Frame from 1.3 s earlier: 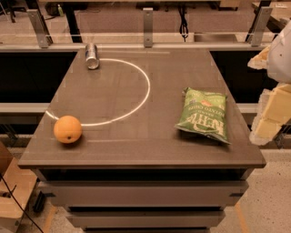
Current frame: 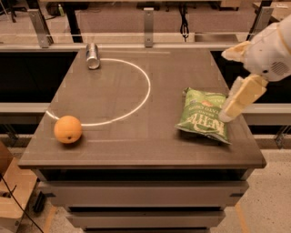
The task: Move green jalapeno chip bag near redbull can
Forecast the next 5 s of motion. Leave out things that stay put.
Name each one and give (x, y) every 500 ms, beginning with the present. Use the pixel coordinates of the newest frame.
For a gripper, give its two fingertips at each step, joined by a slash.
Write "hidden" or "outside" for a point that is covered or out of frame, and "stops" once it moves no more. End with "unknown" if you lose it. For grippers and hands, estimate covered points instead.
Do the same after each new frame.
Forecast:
green jalapeno chip bag: (204, 115) (204, 115) (204, 115) (204, 115) (204, 116) (200, 110) (195, 98) (189, 85) (181, 62) (173, 62) (154, 58)
robot gripper: (224, 118)/(223, 55) (214, 122)/(216, 63) (205, 126)/(209, 71) (196, 131)/(202, 80) (191, 132)/(198, 89) (187, 118)/(192, 90) (183, 98)/(186, 80) (179, 79)/(179, 70) (171, 53)/(172, 46) (164, 52)/(165, 46) (146, 48)/(147, 43)

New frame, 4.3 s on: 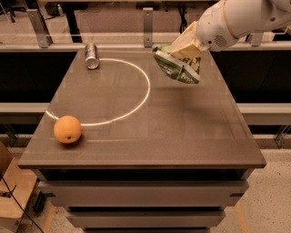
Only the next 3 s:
green jalapeno chip bag: (179, 63) (160, 59) (139, 56) (119, 53) (109, 55) (105, 59) (105, 66)
silver redbull can: (92, 56) (92, 56) (92, 56) (92, 56) (92, 56) (89, 56) (81, 56)
robot gripper: (170, 53)/(171, 47) (152, 49)/(153, 44) (133, 47)/(134, 41) (114, 46)/(115, 40) (104, 47)/(106, 42) (100, 53)/(106, 39) (97, 71)/(116, 25)

